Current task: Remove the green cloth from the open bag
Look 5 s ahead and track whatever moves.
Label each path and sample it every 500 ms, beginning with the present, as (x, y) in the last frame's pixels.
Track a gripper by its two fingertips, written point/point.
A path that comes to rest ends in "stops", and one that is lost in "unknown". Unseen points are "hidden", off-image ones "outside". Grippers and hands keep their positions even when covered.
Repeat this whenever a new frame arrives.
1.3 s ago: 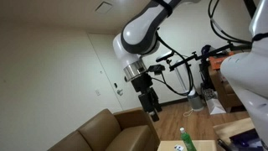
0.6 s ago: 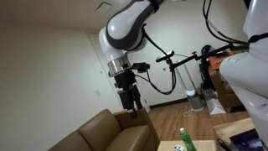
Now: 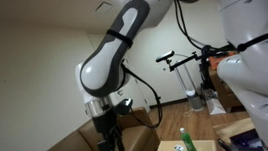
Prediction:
green cloth: hidden hidden hidden hidden hidden hidden hidden hidden hidden (113, 148) (116, 141)
gripper: (122, 149)/outside outside outside outside outside outside outside outside outside outside (104, 122)/(103, 124)

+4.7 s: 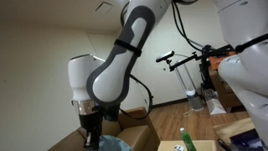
green cloth: (113, 148) (117, 138) (117, 125) (130, 110) (139, 123) (147, 144) hidden hidden hidden hidden hidden
gripper: outside (104, 123)/(103, 125) (106, 109)/(104, 111) (120, 84)/(118, 85) (131, 105)/(129, 106) (143, 138)/(142, 140) (145, 142)/(143, 143) outside outside outside (158, 139)/(146, 145)

